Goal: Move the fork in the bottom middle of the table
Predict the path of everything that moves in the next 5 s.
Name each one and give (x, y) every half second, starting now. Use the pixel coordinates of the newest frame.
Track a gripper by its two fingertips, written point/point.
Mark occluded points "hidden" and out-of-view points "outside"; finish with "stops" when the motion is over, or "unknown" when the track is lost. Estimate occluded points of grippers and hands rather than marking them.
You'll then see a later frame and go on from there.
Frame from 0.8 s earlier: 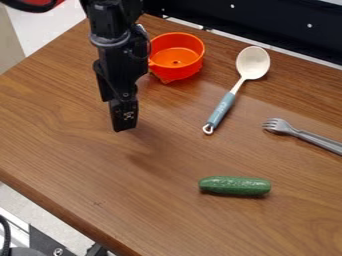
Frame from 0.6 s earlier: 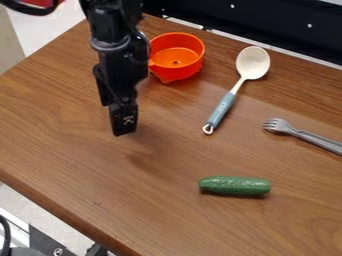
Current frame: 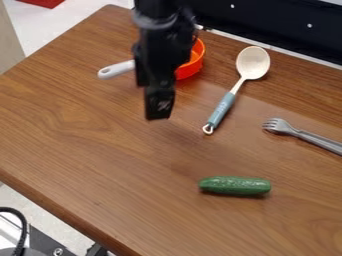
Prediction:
silver fork: (311, 138) (311, 138) (311, 138) (311, 138) (311, 138) (311, 139) (311, 139) (311, 139) (308, 136) (307, 102) (240, 98)
black robot gripper: (159, 118)/(147, 86) (246, 104)/(242, 75) (286, 118)/(288, 87) (297, 130)/(304, 98) (298, 144)/(307, 111) (299, 155)/(309, 123) (302, 152)/(309, 129) (305, 148)/(309, 134) (304, 143)/(307, 131) (302, 109)/(304, 98) (244, 106)/(242, 95)

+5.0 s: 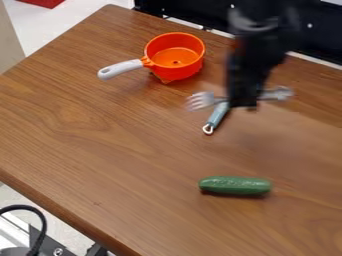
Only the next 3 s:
silver fork: (240, 98) (204, 128) (168, 157) (157, 172) (164, 177) stops
black robot gripper: (244, 106)/(242, 95) (208, 134)/(202, 125) (172, 162)/(162, 156) (162, 176)/(145, 170) (171, 181)/(144, 174) (161, 163)/(129, 150) (152, 145)/(114, 127)

